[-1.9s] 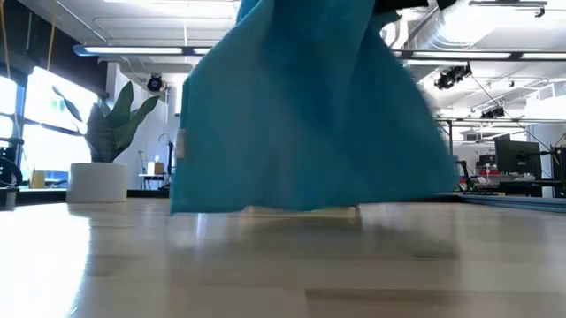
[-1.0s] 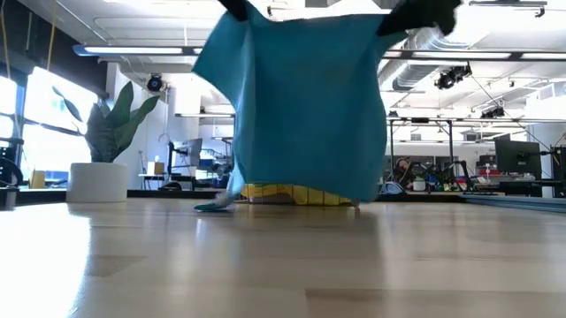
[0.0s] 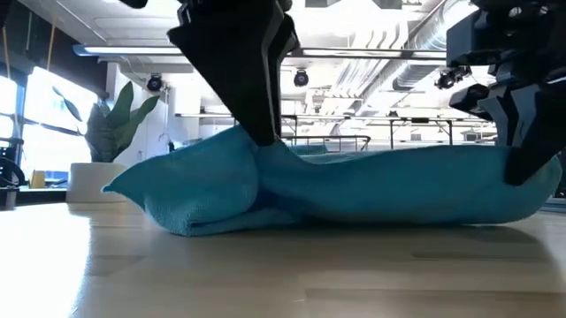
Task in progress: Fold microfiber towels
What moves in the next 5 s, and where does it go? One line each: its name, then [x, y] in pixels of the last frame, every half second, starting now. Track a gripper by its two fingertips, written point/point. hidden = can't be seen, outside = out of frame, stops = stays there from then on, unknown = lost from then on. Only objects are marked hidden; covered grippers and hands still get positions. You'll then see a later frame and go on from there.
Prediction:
blue microfiber towel: [332, 187] [389, 208] [420, 212] [420, 214] [419, 214] [418, 214] [409, 212] [402, 211] [402, 213] [402, 214] [387, 220]
robot's left gripper: [272, 146]/[266, 150] [278, 83]/[278, 82] [300, 163]/[302, 168] [299, 214]/[300, 217] [246, 217]/[245, 220] [311, 225]/[311, 225] [241, 215]/[241, 215] [259, 175]/[259, 175] [270, 162]/[270, 162] [296, 191]/[296, 191] [222, 239]/[222, 239]
robot's right gripper: [512, 183]/[512, 183] outside outside outside outside outside outside outside outside outside outside

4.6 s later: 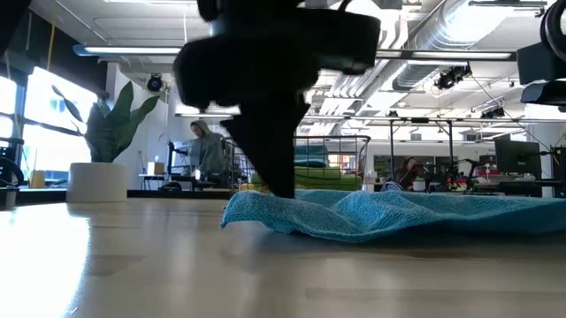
blue microfiber towel: [402, 214] [383, 221] [371, 226] [366, 232] stops
robot's left gripper: [286, 207]/[286, 207] [197, 245]/[197, 245] [236, 180]/[236, 180] [217, 180]/[217, 180] [222, 181]/[222, 181] [124, 179]/[123, 179] [63, 108]/[63, 108] [357, 51]/[357, 50] [267, 186]/[260, 178] [266, 138]/[263, 127] [245, 227]/[220, 266]
robot's right gripper: outside outside outside outside outside outside outside/[555, 163] [562, 205]/[536, 195] outside outside outside

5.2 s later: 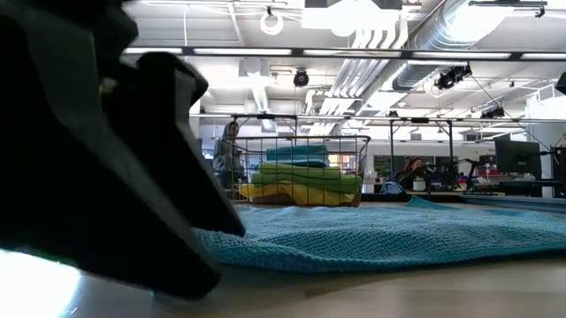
blue microfiber towel: [363, 235] [364, 238] [373, 243] [377, 246] [379, 247] [374, 235] [340, 171] [330, 183] [331, 207] stops
robot's left gripper: [244, 243]/[222, 289] [214, 289]/[207, 307] [208, 302]/[208, 303] [208, 303]/[207, 304] [205, 305]/[205, 307] [212, 296]/[212, 297] [184, 153]/[184, 151] [163, 173]/[163, 173] [190, 189]/[190, 189] [192, 187]/[193, 187] [194, 183]/[194, 183]
robot's right gripper: outside outside outside outside outside outside outside [557, 160]/[557, 160] [477, 178]/[477, 178] [434, 183]/[434, 183] [442, 187]/[442, 187]

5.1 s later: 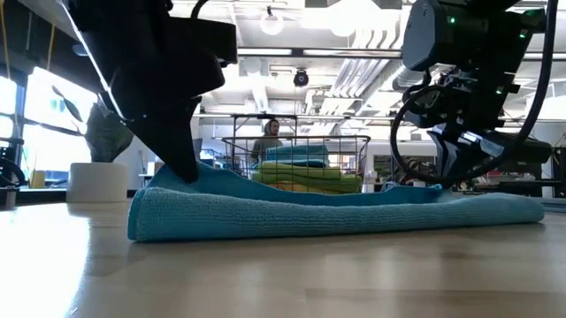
blue microfiber towel: [327, 207] [329, 207] [330, 208] [334, 216] [334, 216] [335, 216] [327, 221] [317, 227] [317, 227] [369, 233] [435, 240]
robot's left gripper: [195, 183]/[195, 183] [197, 181]/[197, 182] [197, 189]/[201, 191] [193, 191]/[204, 201] [210, 168]/[217, 172] [223, 213]/[233, 223] [361, 170]/[404, 138] [213, 205]/[172, 208] [191, 182]/[178, 197] [156, 197]/[143, 211] [156, 197]/[142, 208]
robot's right gripper: [442, 187]/[442, 186] [445, 184]/[445, 184] [443, 187]/[434, 179] [453, 182]/[441, 168] [445, 166]/[441, 164] [490, 203]/[489, 203] [443, 183]/[444, 173] [437, 101]/[416, 111] [314, 107]/[316, 114] [328, 215]/[327, 214] outside/[518, 219]

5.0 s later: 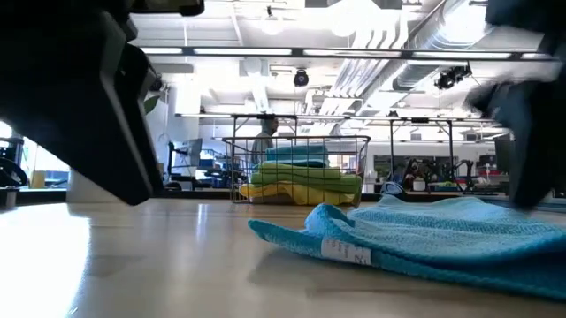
blue microfiber towel: [435, 240] [435, 240] [435, 240] [435, 237] [433, 214] [431, 191] [430, 174] [435, 184] [439, 194] [440, 201] [440, 206]
robot's left gripper: [156, 197]/[142, 208] [260, 147]/[261, 142] [287, 127]/[297, 112] [292, 101]/[302, 69] [277, 66]/[278, 4] [336, 20]/outside [406, 65]/[428, 52] [374, 64]/[393, 62] [360, 57]/[377, 61] stops
robot's right gripper: outside/[518, 219] outside outside outside outside [535, 111]/[533, 111] [442, 102]/[442, 102] [415, 123]/[415, 123] [424, 154]/[424, 154] [450, 191]/[450, 185] [425, 175]/[427, 167]

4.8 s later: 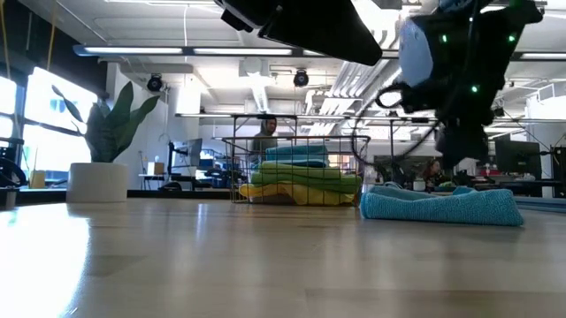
blue microfiber towel: [440, 206] [440, 206] [463, 211] [463, 211] [463, 211] [402, 212] [380, 210] [378, 210] [375, 210] [373, 210] [379, 207]
robot's left gripper: [359, 57]/[377, 61] [357, 48]/[376, 50] [354, 40]/[376, 35] [390, 98]/[417, 90] [412, 192]/[438, 191] [349, 228]/[364, 241] [331, 221]/[340, 236] [326, 222]/[336, 236] [324, 228]/[333, 242] stops
robot's right gripper: [446, 169]/[447, 158] [420, 196]/[423, 191] [439, 189]/[433, 196] [453, 145]/[451, 148] [438, 180]/[441, 183] [425, 173]/[428, 180] [393, 191]/[399, 200] [405, 205]/[404, 219] [405, 213]/[403, 221] [393, 209]/[395, 213] [420, 212]/[418, 226]

